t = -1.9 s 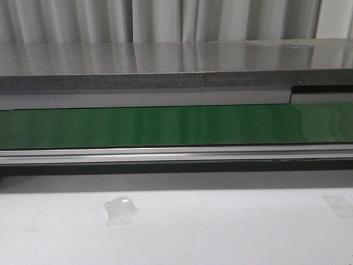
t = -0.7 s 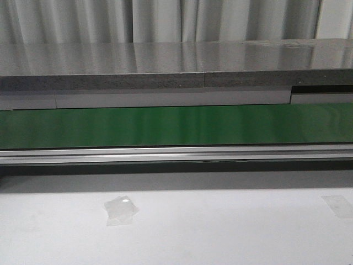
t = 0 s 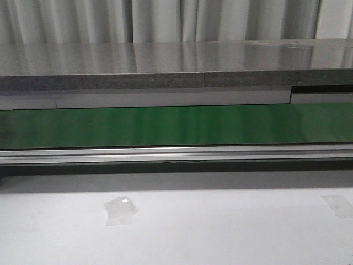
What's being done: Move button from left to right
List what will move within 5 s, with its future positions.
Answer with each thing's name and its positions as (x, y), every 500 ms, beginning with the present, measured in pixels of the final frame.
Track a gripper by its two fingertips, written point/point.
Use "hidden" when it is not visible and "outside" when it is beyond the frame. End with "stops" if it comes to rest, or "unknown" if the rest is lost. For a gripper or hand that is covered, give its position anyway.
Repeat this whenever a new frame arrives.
yellow and black push button: hidden hidden (8, 123) (22, 122) (48, 122) (74, 122) (101, 122) (129, 121) (156, 120) (181, 120) (207, 119)

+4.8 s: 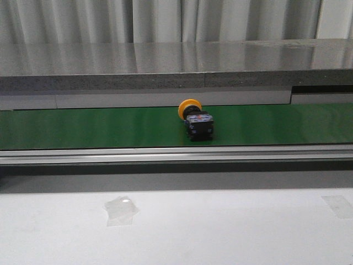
yellow and black push button: (196, 119) (223, 119) (250, 118) (277, 118) (293, 118) hidden hidden hidden hidden hidden hidden
robot's right gripper: outside outside (328, 51)/outside (283, 91)/(322, 92) (289, 128)/(324, 124) (301, 92)/(324, 89) outside outside outside outside outside

